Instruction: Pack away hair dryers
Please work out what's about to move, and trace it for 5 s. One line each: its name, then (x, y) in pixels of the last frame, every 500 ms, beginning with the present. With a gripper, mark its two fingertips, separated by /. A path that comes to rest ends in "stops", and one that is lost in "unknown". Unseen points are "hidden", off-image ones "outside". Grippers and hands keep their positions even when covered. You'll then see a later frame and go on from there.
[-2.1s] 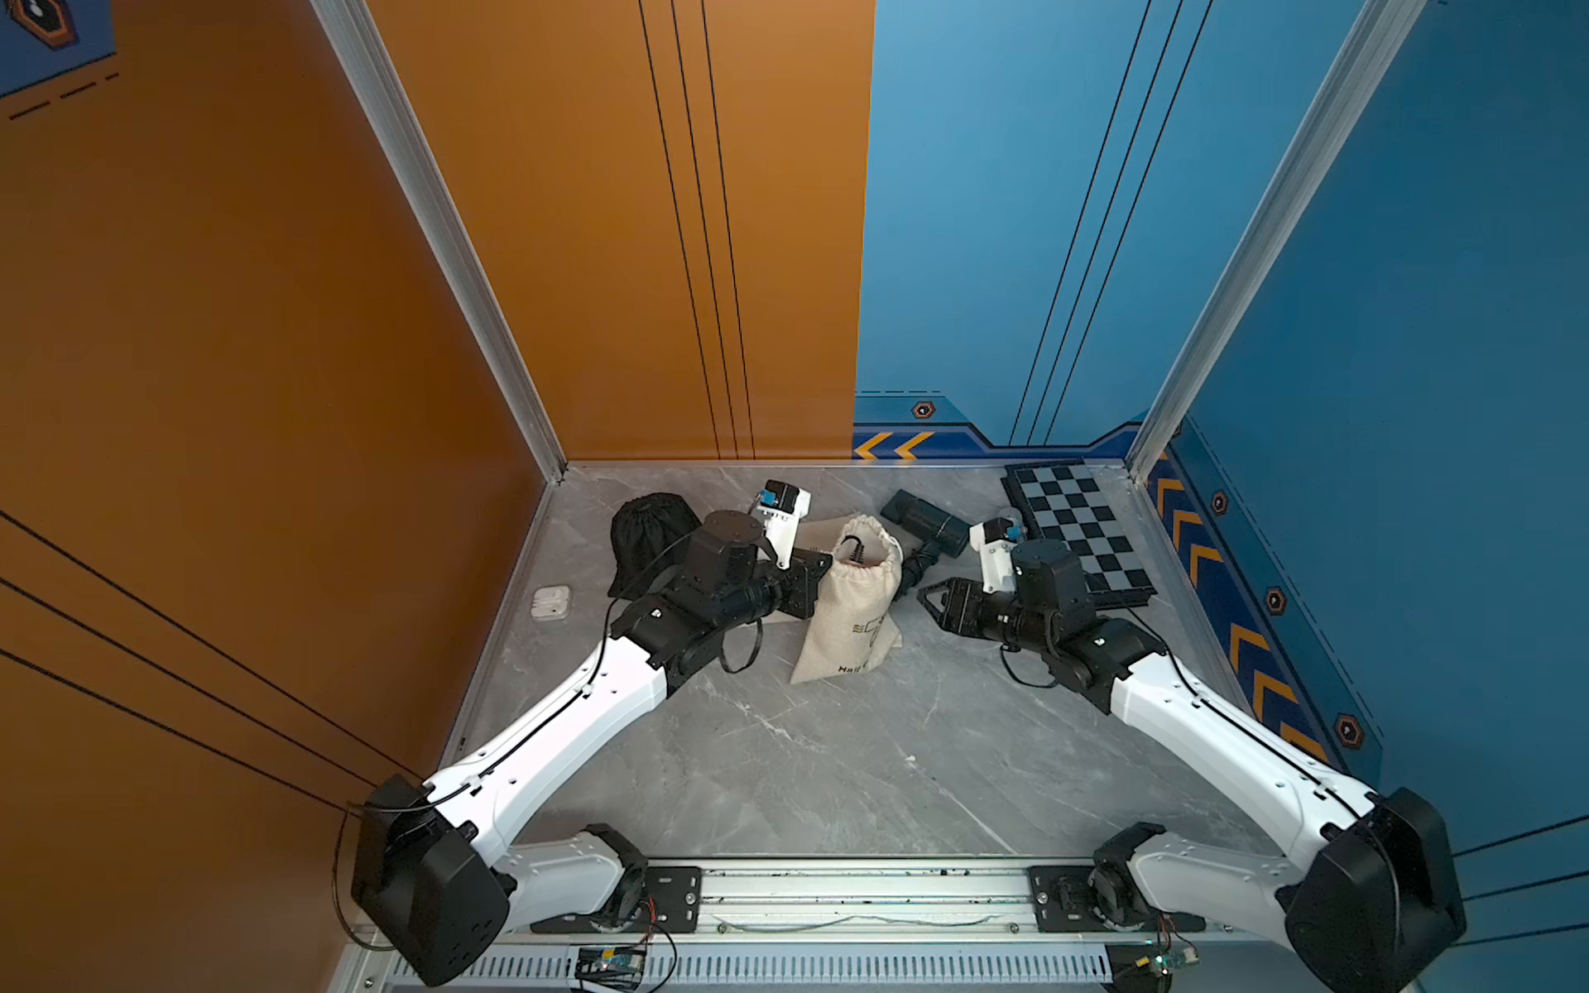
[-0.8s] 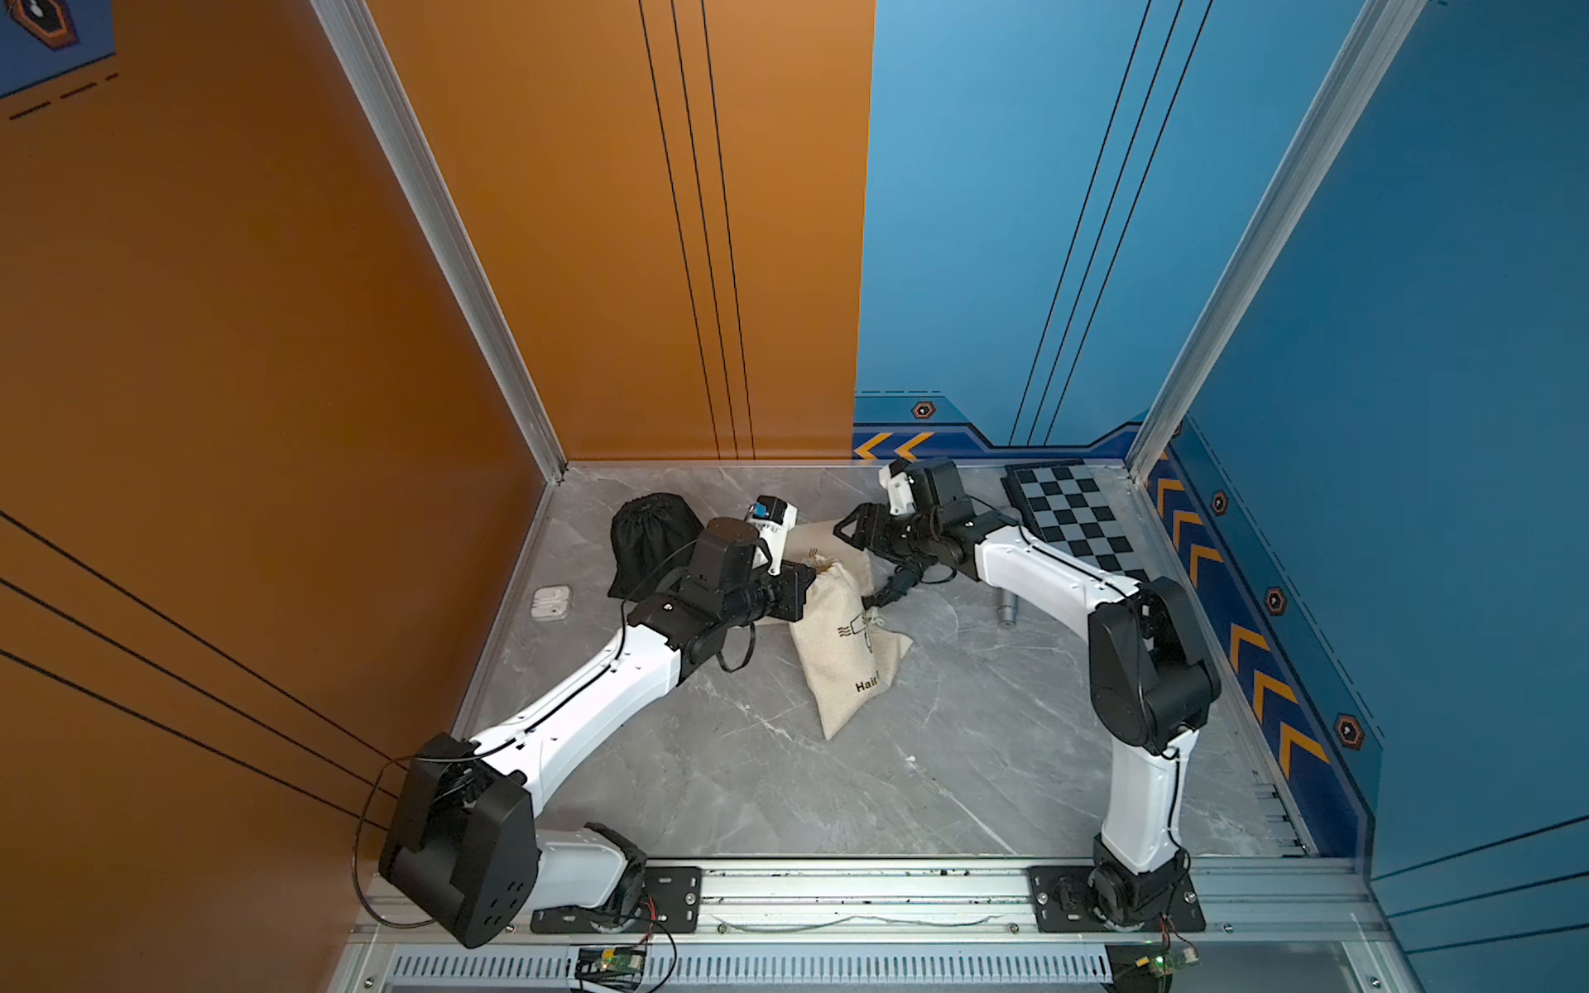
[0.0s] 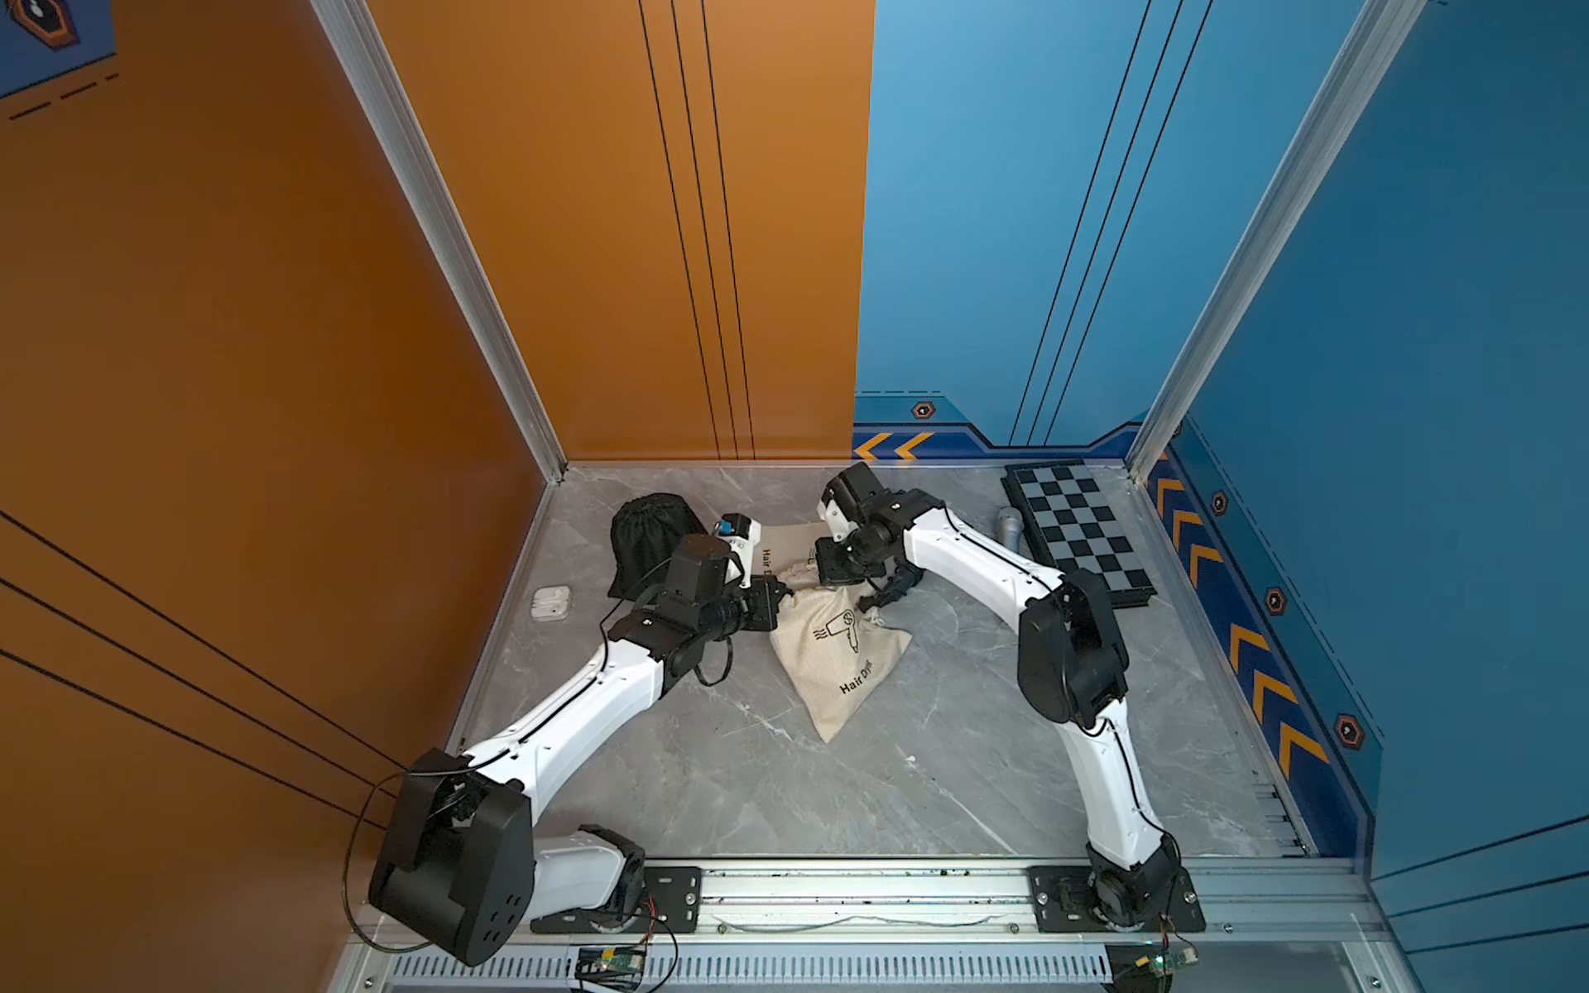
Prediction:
filled beige drawstring bag: (834, 653) (826, 563) (822, 661) (819, 663) (819, 663) (821, 657) (822, 655) (822, 655) (822, 655) (822, 655) (847, 623)
robot's left gripper: (783, 589)/(783, 589) (762, 507)/(763, 507) (793, 559)/(794, 559) (798, 559)/(799, 559) (808, 566)/(809, 566) (814, 547)/(814, 547) (818, 548)/(819, 548) (825, 543)/(825, 543) (826, 544)/(826, 544) (829, 544)/(829, 544) (812, 518)/(812, 518)
robot's right gripper: (823, 576)/(825, 576) (850, 519)/(852, 519) (871, 630)/(872, 630) (856, 606)/(892, 604) (881, 570)/(911, 579) (884, 600)/(906, 606) (911, 605)/(931, 611) (894, 619)/(909, 621) (880, 620)/(893, 620) (879, 611)/(880, 611) (954, 565)/(955, 565)

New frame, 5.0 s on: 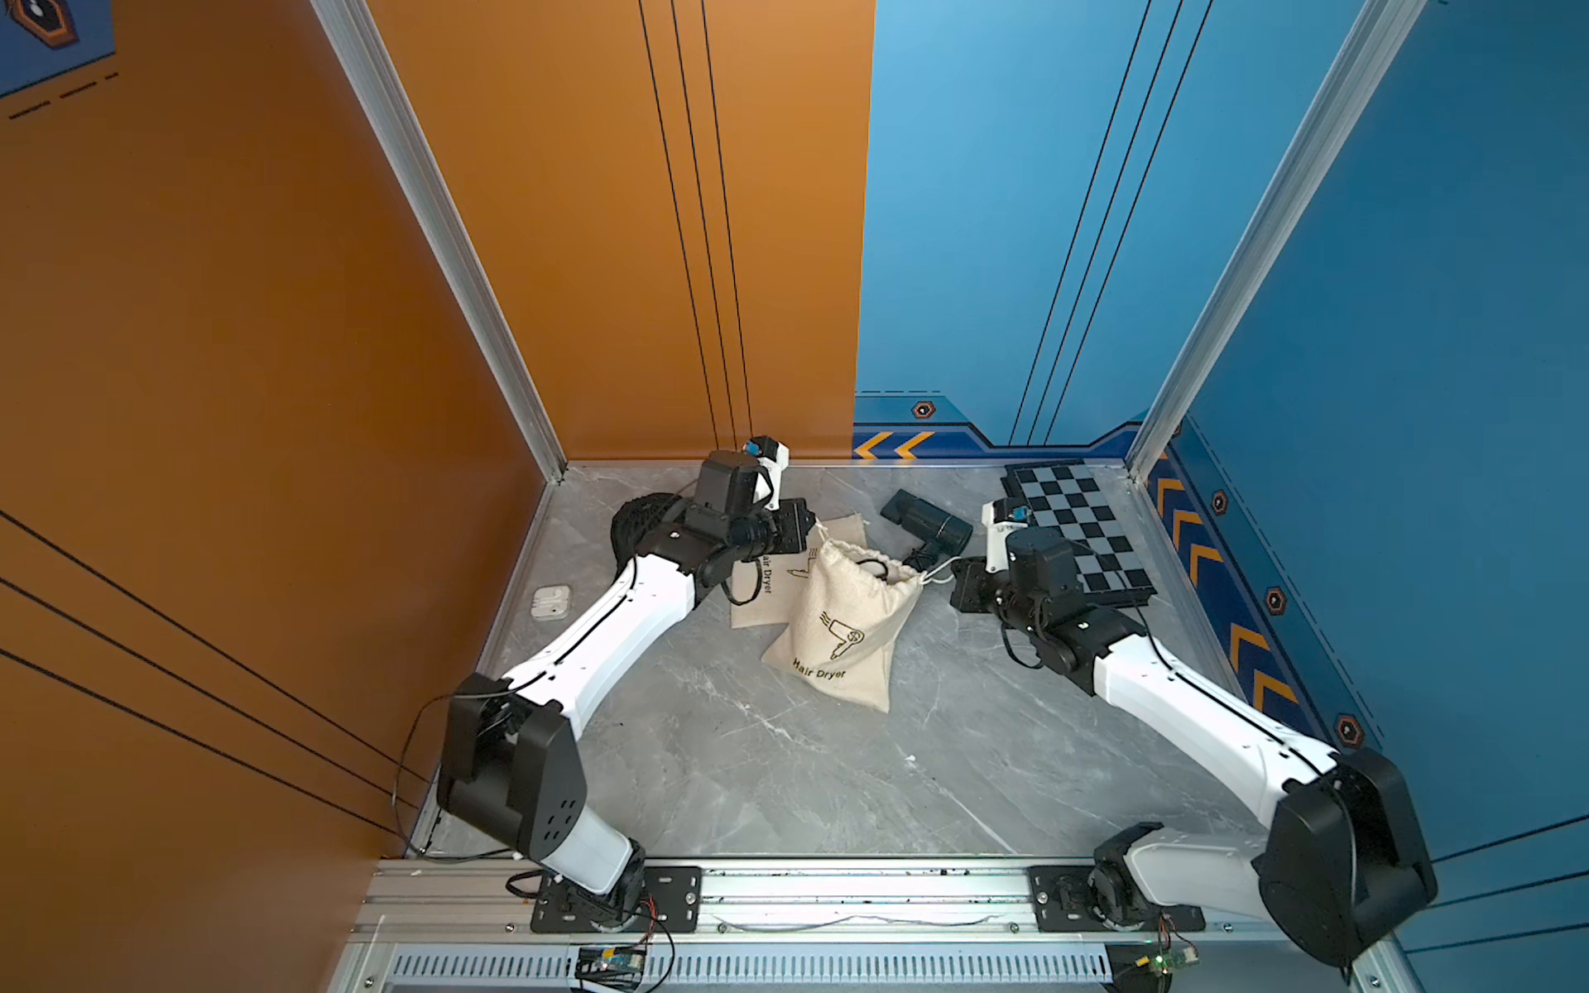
filled beige drawstring bag: (847, 623) (866, 612) (871, 578) (812, 564) (790, 474) (772, 459) (766, 455) (748, 463) (734, 488) stops
robot's left gripper: (812, 518)/(812, 518) (720, 499)/(721, 499) (689, 522)/(690, 521) (653, 444)/(654, 444) (659, 367)/(660, 367) (655, 354)/(655, 354) (642, 416)/(642, 416) (631, 441)/(632, 441) (624, 454)/(624, 454) (622, 491)/(643, 471) (612, 439)/(656, 413)
robot's right gripper: (954, 565)/(955, 565) (1047, 556)/(1048, 556) (1077, 555)/(1079, 555) (1003, 450)/(1004, 450) (911, 342)/(912, 342) (894, 342)/(895, 342) (853, 404)/(854, 404) (830, 453)/(831, 453) (827, 502)/(828, 502) (824, 509)/(841, 511) (868, 481)/(905, 491)

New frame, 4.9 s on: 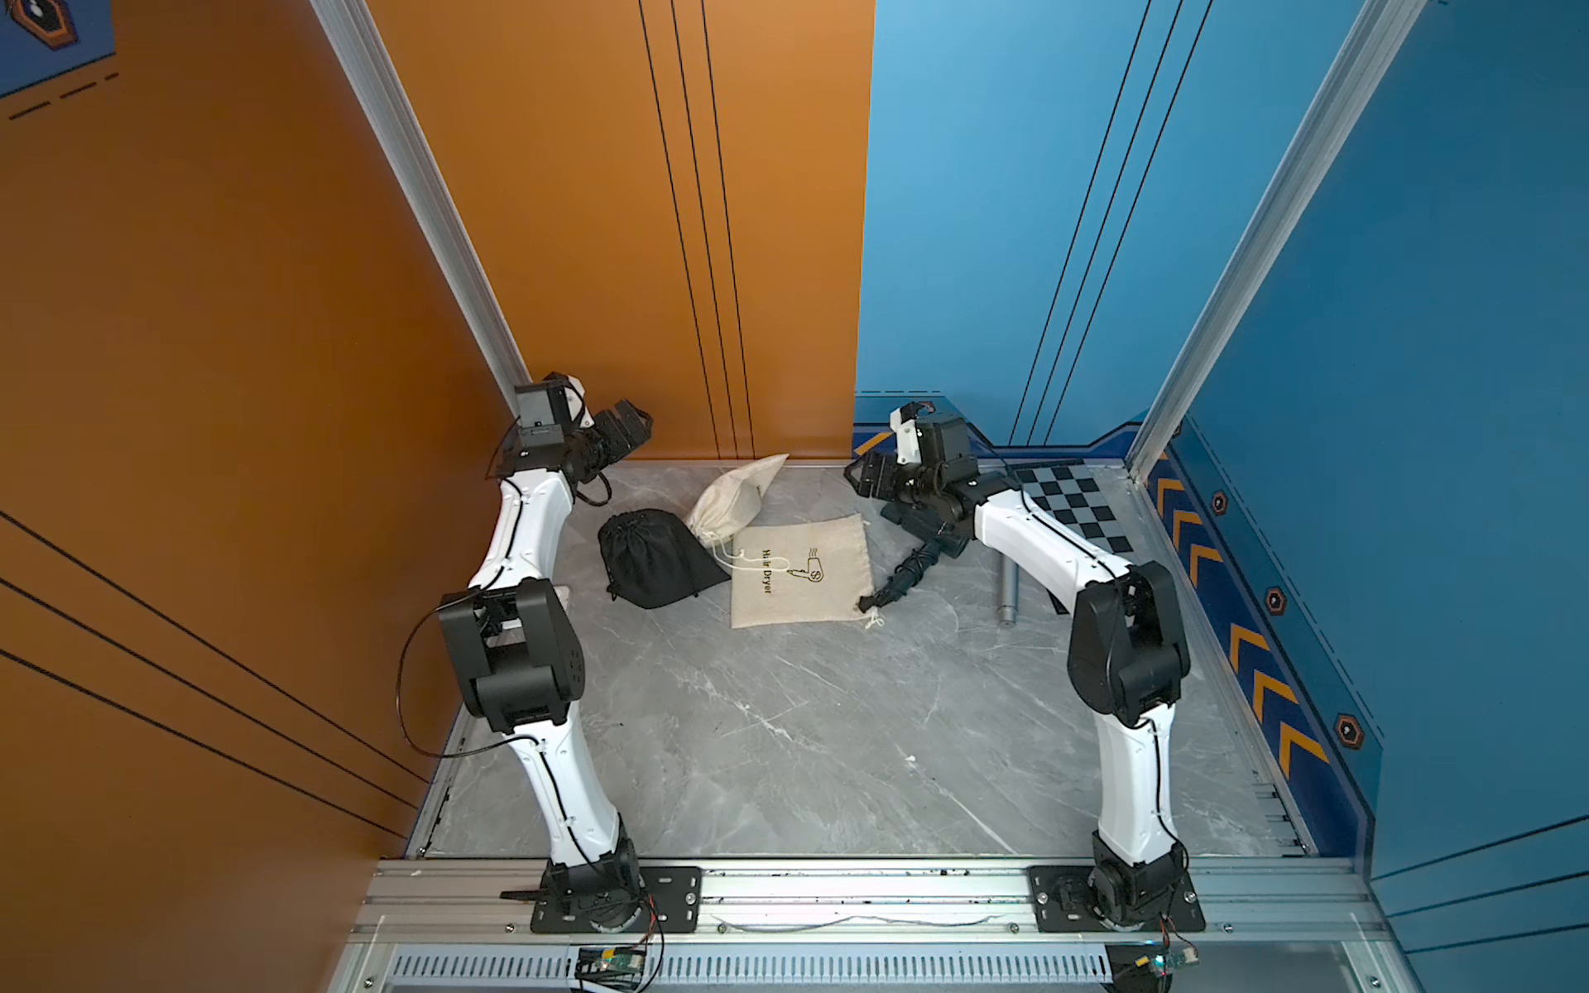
dark green hair dryer: (921, 539) (921, 539) (921, 539) (921, 539) (921, 539) (928, 531) (931, 534) (922, 551) (892, 580) (884, 575) (881, 568)
robot's left gripper: (611, 449)/(651, 419) (710, 409)/(769, 413) (778, 473)/(834, 484) (787, 488)/(842, 496) (789, 492)/(843, 497) (789, 489)/(844, 494) (794, 483)/(848, 488) (806, 484)/(849, 502) (822, 478)/(850, 505) (858, 512)/(877, 540) (873, 525)/(889, 551)
robot's right gripper: (847, 471)/(881, 478) (928, 523)/(967, 543) (923, 558)/(953, 585) (899, 559)/(928, 586) (893, 561)/(915, 581) (910, 562)/(928, 574) (937, 560)/(958, 566) (941, 590)/(960, 587) (919, 621)/(938, 611) (915, 614)/(933, 600) (915, 607)/(932, 591)

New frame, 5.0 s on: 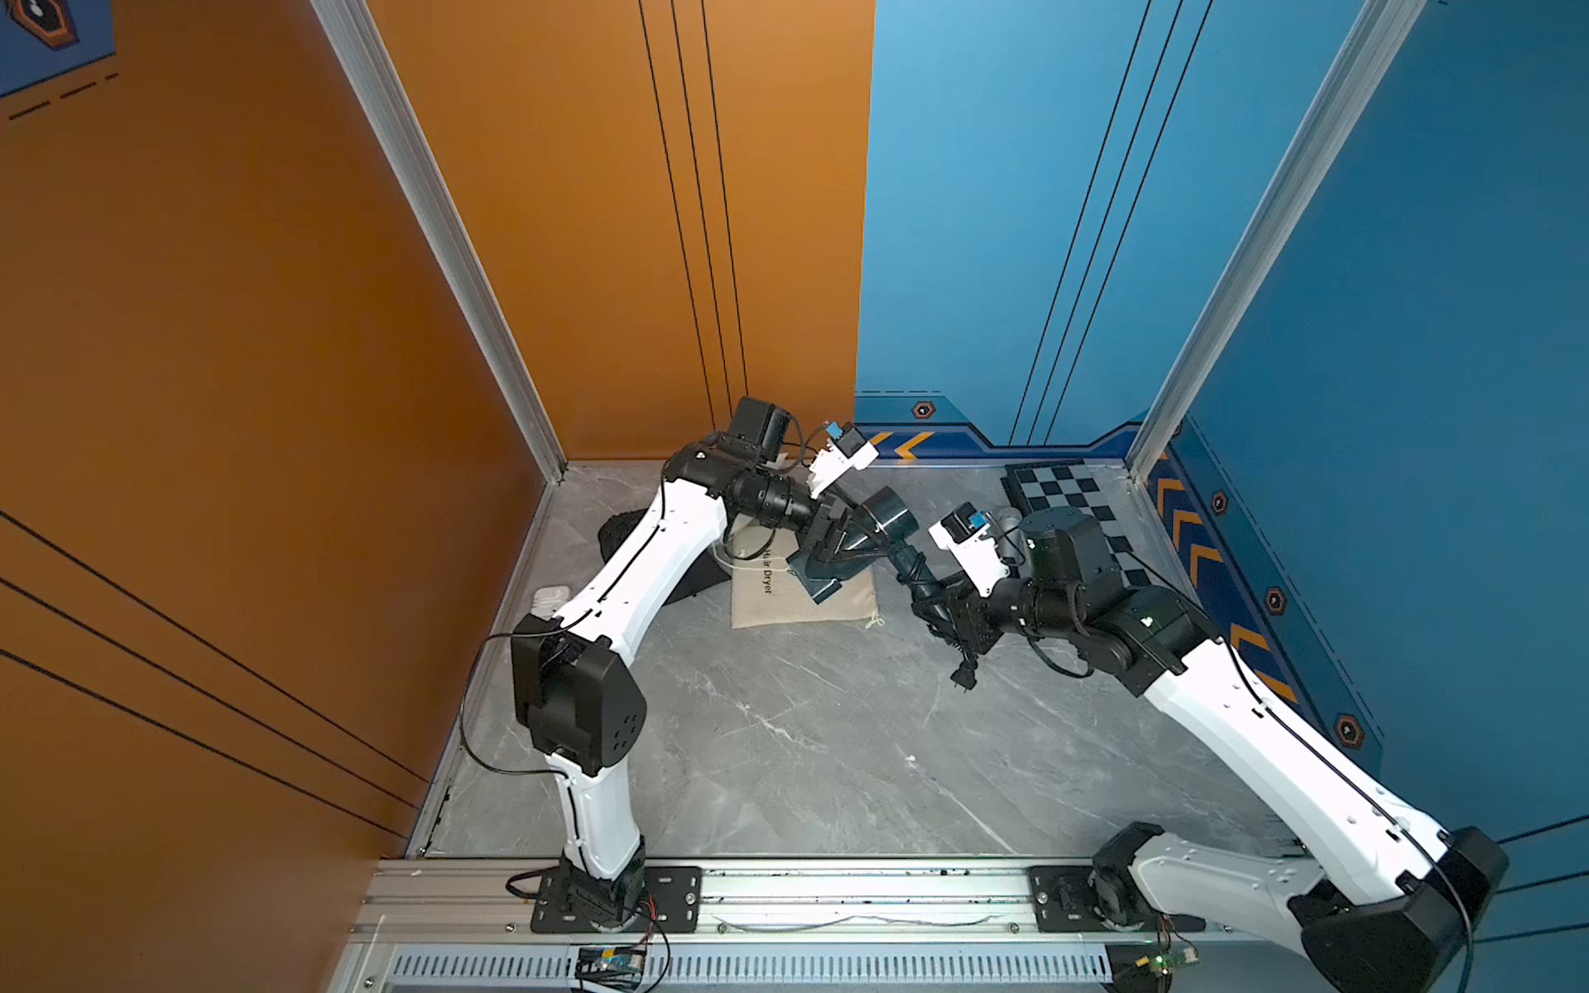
dark green hair dryer: (881, 568) (876, 556) (876, 554) (866, 524) (856, 516) (848, 511) (847, 511) (847, 509) (853, 503) (868, 493) (871, 491)
robot's left gripper: (873, 525)/(889, 551) (869, 517)/(883, 538) (868, 514)/(884, 535) (848, 481)/(875, 502) (827, 474)/(859, 493) (824, 476)/(857, 495) (823, 479)/(856, 497) (822, 479)/(855, 496) (826, 468)/(863, 484) (845, 454)/(888, 464) (847, 464)/(892, 473)
robot's right gripper: (915, 607)/(932, 591) (907, 597)/(924, 580) (892, 567)/(918, 542) (896, 551)/(927, 528) (907, 550)/(931, 532) (900, 553)/(924, 533) (894, 566)/(930, 535) (894, 554)/(916, 535) (884, 547)/(904, 539) (868, 519)/(889, 523) (867, 523)/(886, 530)

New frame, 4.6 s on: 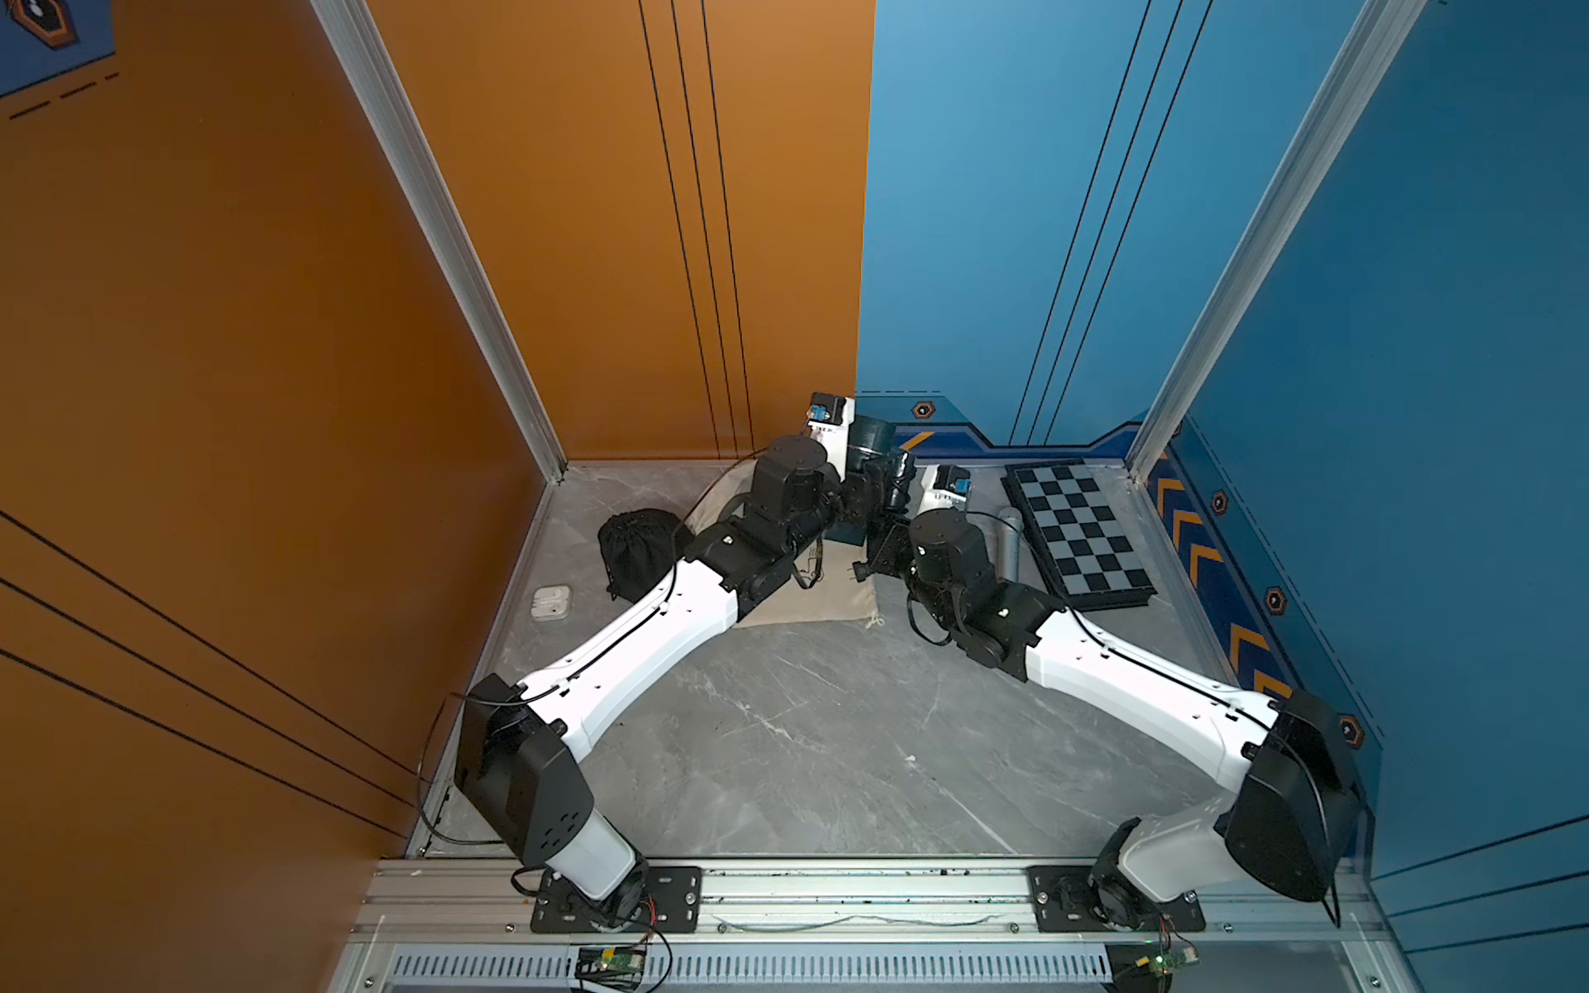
robot's right gripper: (868, 515)/(888, 521) (868, 514)/(893, 528) (889, 512)/(919, 525) (928, 520)/(957, 530) (896, 524)/(924, 530) (887, 525)/(915, 532) (878, 526)/(906, 534) (935, 527)/(966, 536) (921, 507)/(940, 513) (912, 492)/(929, 499) (906, 483)/(913, 489)

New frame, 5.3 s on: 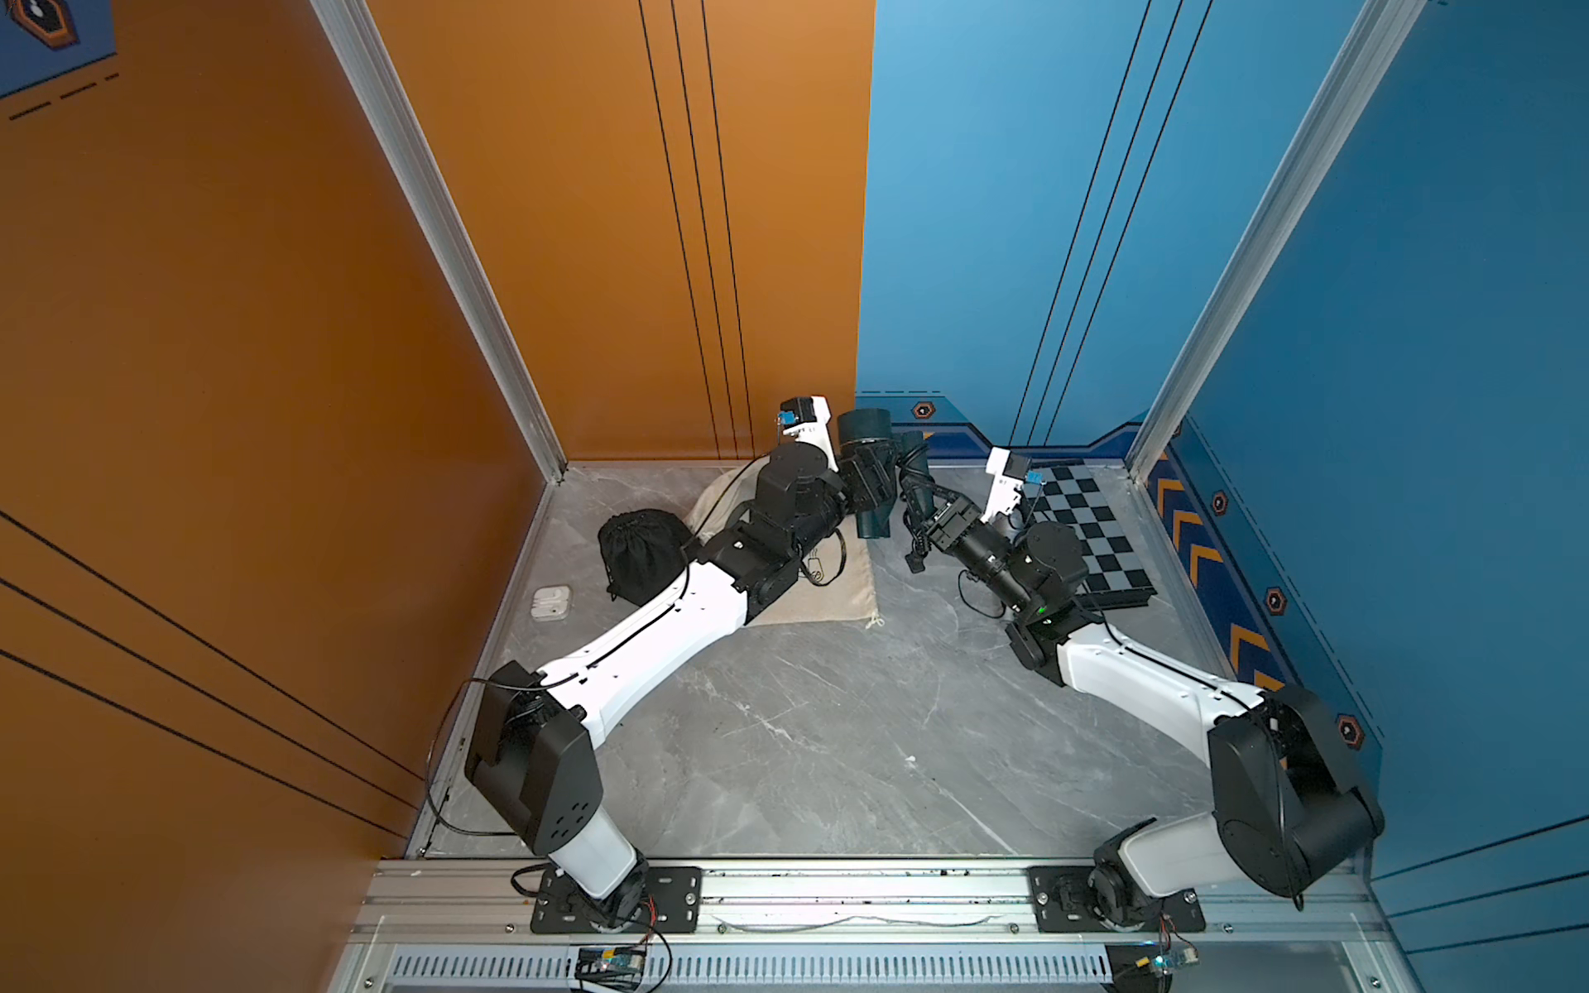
empty flat beige bag: (802, 571) (802, 571) (802, 571) (802, 571) (802, 571) (802, 571) (802, 571) (805, 571) (827, 571) (864, 571) (873, 568)
dark green hair dryer: (884, 479) (876, 474) (871, 474) (891, 470) (952, 494) (1009, 520) (1032, 534) (1029, 534) (1029, 531) (1032, 526) (1018, 554)
robot's left gripper: (858, 457)/(895, 447) (848, 451)/(885, 440) (843, 451)/(879, 441) (772, 418)/(820, 398) (752, 471)/(808, 455) (815, 553)/(865, 557) (848, 559)/(887, 564) (862, 576)/(872, 578) (875, 564)/(876, 564) (907, 556)/(908, 556) (903, 555)/(904, 556)
robot's right gripper: (906, 479)/(912, 484) (901, 475)/(909, 480) (898, 476)/(907, 481) (914, 469)/(924, 476) (961, 478)/(974, 486) (1038, 521)/(1056, 533) (1052, 531)/(1071, 543) (1049, 531)/(1067, 543) (1048, 532)/(1062, 546) (1057, 519)/(1067, 536) (1047, 537)/(1058, 553)

